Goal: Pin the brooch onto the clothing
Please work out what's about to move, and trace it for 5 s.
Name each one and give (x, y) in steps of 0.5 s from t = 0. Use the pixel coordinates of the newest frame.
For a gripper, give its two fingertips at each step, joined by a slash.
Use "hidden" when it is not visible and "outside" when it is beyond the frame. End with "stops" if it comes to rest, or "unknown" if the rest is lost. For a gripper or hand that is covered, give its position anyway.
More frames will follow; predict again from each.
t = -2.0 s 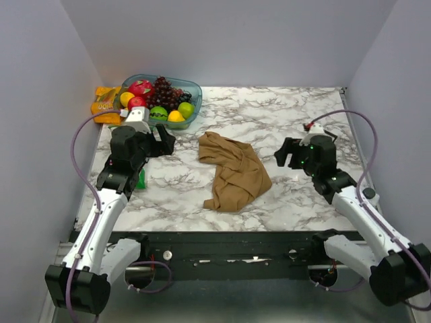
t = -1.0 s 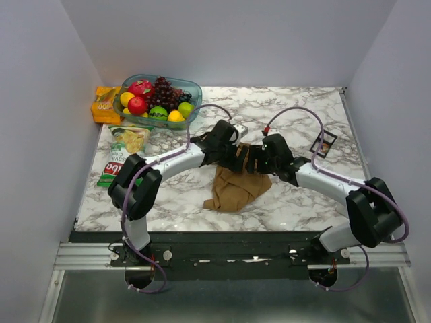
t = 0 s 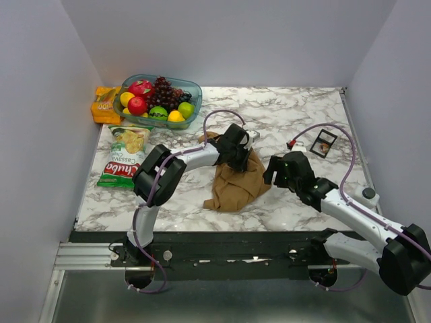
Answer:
brown tank top: (235, 172) (236, 174) (234, 173) (220, 175) (213, 176) (219, 166) (224, 156) (242, 168) (255, 182) stops
robot's left gripper: (246, 170)/(246, 170) (249, 152)/(249, 152) (212, 148)/(212, 148) (185, 152)/(185, 152) (183, 151)/(183, 151) (179, 149)/(179, 149) (147, 105)/(147, 105) (190, 139)/(210, 147) (197, 170)/(214, 173) (205, 172)/(218, 176) (209, 179)/(212, 180)
robot's right gripper: (264, 174)/(281, 176) (267, 175)/(285, 177) (265, 179)/(283, 179) (243, 183)/(259, 182) (233, 182)/(248, 180) (240, 173)/(240, 173) (274, 137)/(274, 137) (285, 162)/(292, 163) (277, 179)/(296, 181) (276, 186)/(293, 188) (275, 186)/(292, 188)

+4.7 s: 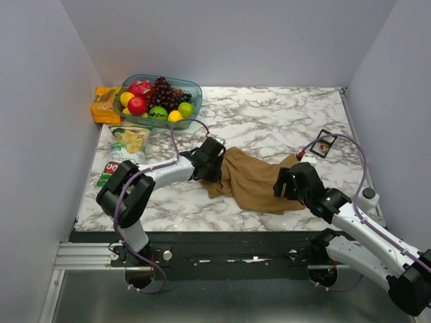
robot's left gripper: (206, 176)/(216, 178) (210, 178)/(210, 178) (221, 154)/(221, 154) (227, 135)/(227, 135) (224, 143)/(224, 143) (223, 144)/(223, 144) (224, 147)/(224, 147) (225, 147)/(225, 147) (204, 136)/(220, 145) (222, 170)/(234, 185) (224, 157)/(237, 166)
robot's right gripper: (275, 186)/(292, 188) (275, 186)/(292, 188) (267, 185)/(283, 186) (251, 191)/(266, 189) (222, 192)/(237, 186) (222, 181)/(236, 175) (216, 176)/(227, 170) (226, 174)/(226, 174) (244, 173)/(244, 173) (254, 168)/(254, 168) (270, 172)/(270, 172)

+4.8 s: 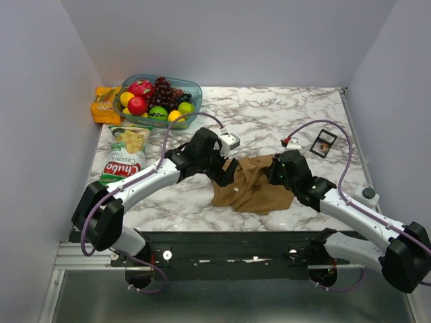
brown tank top: (253, 186) (251, 185) (251, 185) (251, 185) (257, 184) (248, 176) (248, 175) (247, 174) (243, 170) (218, 149) (202, 141)
robot's left gripper: (220, 168)/(234, 180) (239, 162)/(248, 166) (250, 173)/(257, 177) (254, 181)/(259, 184) (255, 163)/(255, 163) (233, 144)/(233, 144) (230, 142)/(230, 142) (229, 141)/(229, 141) (226, 139)/(226, 139) (201, 123)/(201, 123) (209, 103)/(209, 103)
robot's right gripper: (266, 171)/(266, 171) (272, 177)/(272, 177) (272, 180)/(272, 180) (273, 180)/(273, 180) (273, 172)/(273, 172) (244, 172)/(258, 169) (218, 181)/(231, 176) (215, 178)/(229, 171) (213, 175)/(217, 172) (237, 153)/(237, 153) (273, 117)/(273, 117)

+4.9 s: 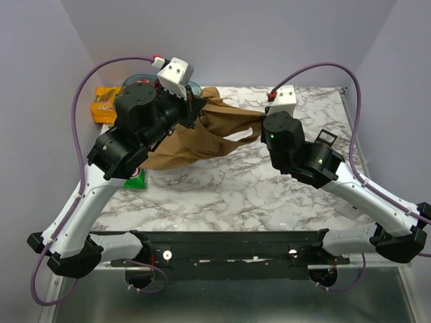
brown tank top: (197, 133) (218, 172) (221, 178) (222, 177) (222, 177) (222, 177) (222, 175) (217, 175) stops
robot's left gripper: (204, 98)/(204, 98) (204, 142)/(221, 150) (222, 155)/(232, 162) (240, 161)/(249, 169) (253, 174)/(260, 180) (259, 177)/(263, 180) (259, 160)/(259, 160) (218, 147)/(218, 147) (210, 149)/(210, 149) (210, 154)/(210, 154) (209, 155)/(209, 155)
robot's right gripper: (271, 117)/(271, 117) (275, 144)/(275, 144) (274, 157)/(276, 157) (288, 164)/(290, 164) (289, 163)/(290, 163) (288, 164)/(290, 164) (288, 166)/(289, 166) (284, 163)/(287, 163) (273, 165)/(289, 169) (263, 179)/(279, 182) (256, 180)/(270, 182)

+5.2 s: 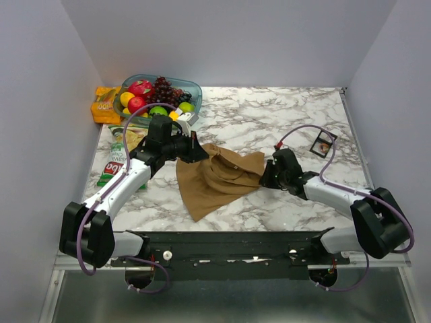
brown tank top: (215, 177) (221, 160) (230, 135) (237, 137) (242, 161) (244, 171) stops
robot's left gripper: (209, 155)/(209, 155) (199, 124)/(199, 124) (176, 80)/(176, 80) (169, 79)/(169, 79) (205, 89)/(219, 91) (209, 126)/(226, 128) (202, 151)/(221, 157) (182, 141)/(202, 149) (176, 132)/(197, 140) stops
robot's right gripper: (261, 181)/(263, 181) (273, 136)/(273, 136) (313, 93)/(313, 93) (340, 84)/(340, 84) (264, 98)/(275, 96) (262, 134)/(281, 134) (275, 167)/(295, 170) (293, 140)/(314, 147) (315, 140)/(334, 149) (317, 146)/(333, 154) (319, 146)/(335, 154)

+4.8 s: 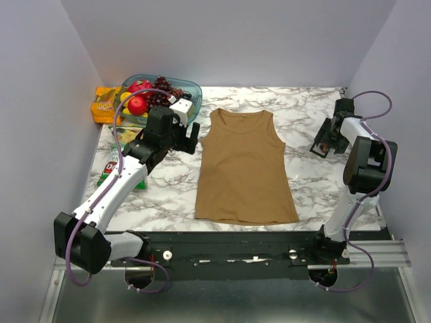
small copper-red brooch: (324, 147) (324, 147) (324, 147) (324, 152) (322, 155) (321, 155) (322, 154) (323, 152) (319, 151) (277, 158) (254, 171)
black-framed display box: (323, 143) (323, 143) (323, 143) (323, 148) (320, 151) (320, 151) (320, 151) (320, 150) (320, 150) (320, 150) hidden
robot's left gripper: (177, 133)/(197, 141) (177, 134)/(198, 141) (177, 134)/(198, 141) (177, 134)/(198, 141) (178, 134)/(198, 142) (178, 134)/(198, 142) (178, 134)/(198, 142) (178, 134)/(198, 142) (179, 134)/(200, 142) (207, 142)/(220, 156) (229, 161)/(232, 180)
robot's right gripper: (319, 146)/(334, 153) (320, 146)/(336, 154) (320, 149)/(334, 156) (319, 155)/(333, 162) (315, 157)/(329, 164) (315, 155)/(329, 162) (316, 155)/(327, 161) (317, 155)/(326, 159) (316, 149)/(325, 154) (270, 154)/(278, 156) (252, 168)/(257, 169)

